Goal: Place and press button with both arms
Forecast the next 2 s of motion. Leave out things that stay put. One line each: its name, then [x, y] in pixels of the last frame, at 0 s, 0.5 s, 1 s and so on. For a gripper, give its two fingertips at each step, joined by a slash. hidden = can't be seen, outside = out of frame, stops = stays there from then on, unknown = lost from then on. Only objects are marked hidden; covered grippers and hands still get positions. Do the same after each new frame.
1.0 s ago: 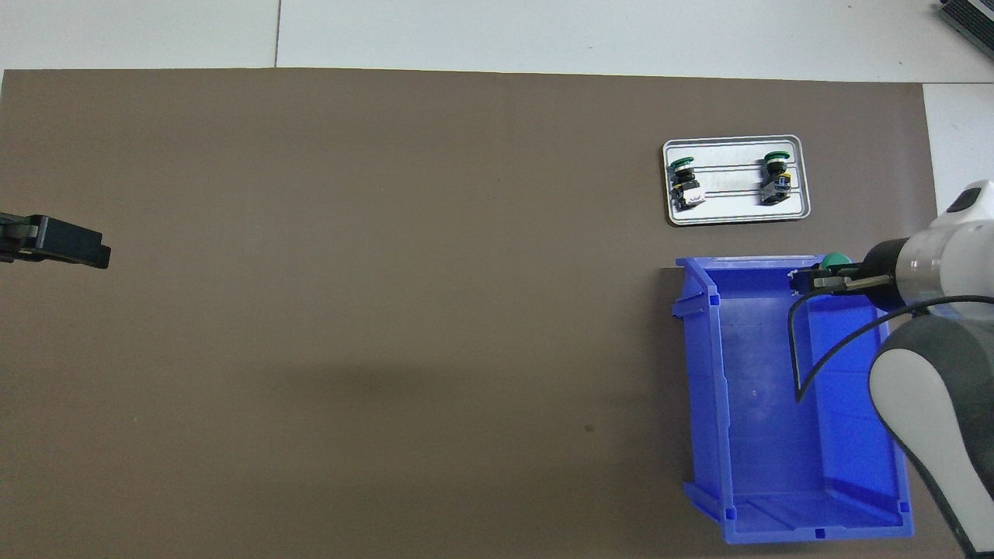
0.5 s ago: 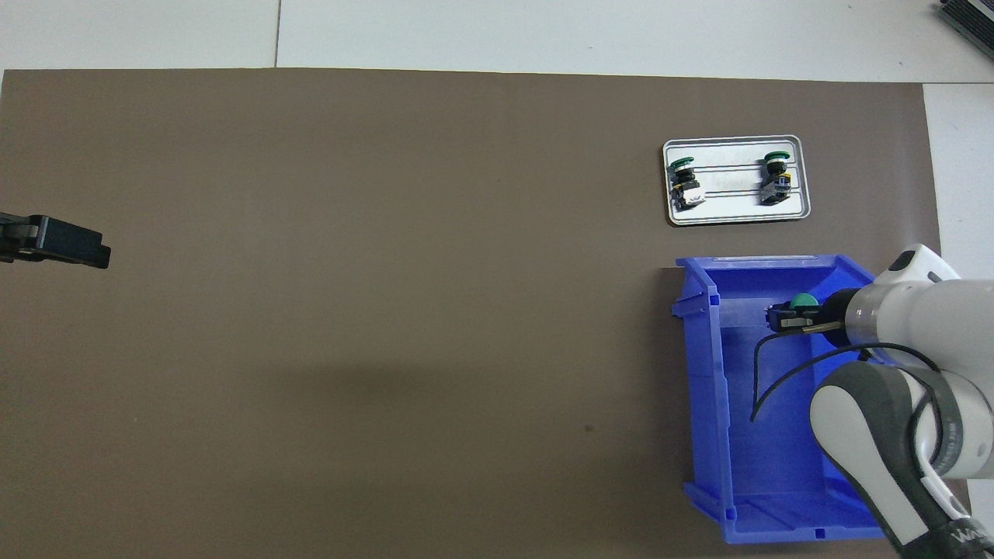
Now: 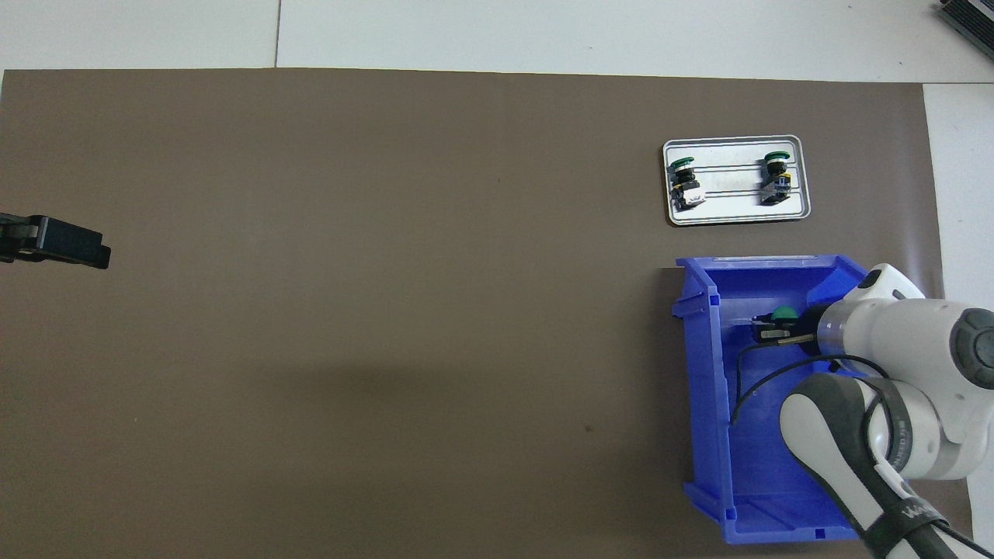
robot's right gripper: [777, 325]/[752, 327] [808, 311]/[752, 315] [893, 288]/[823, 283] outside/[933, 263] outside/[917, 267]

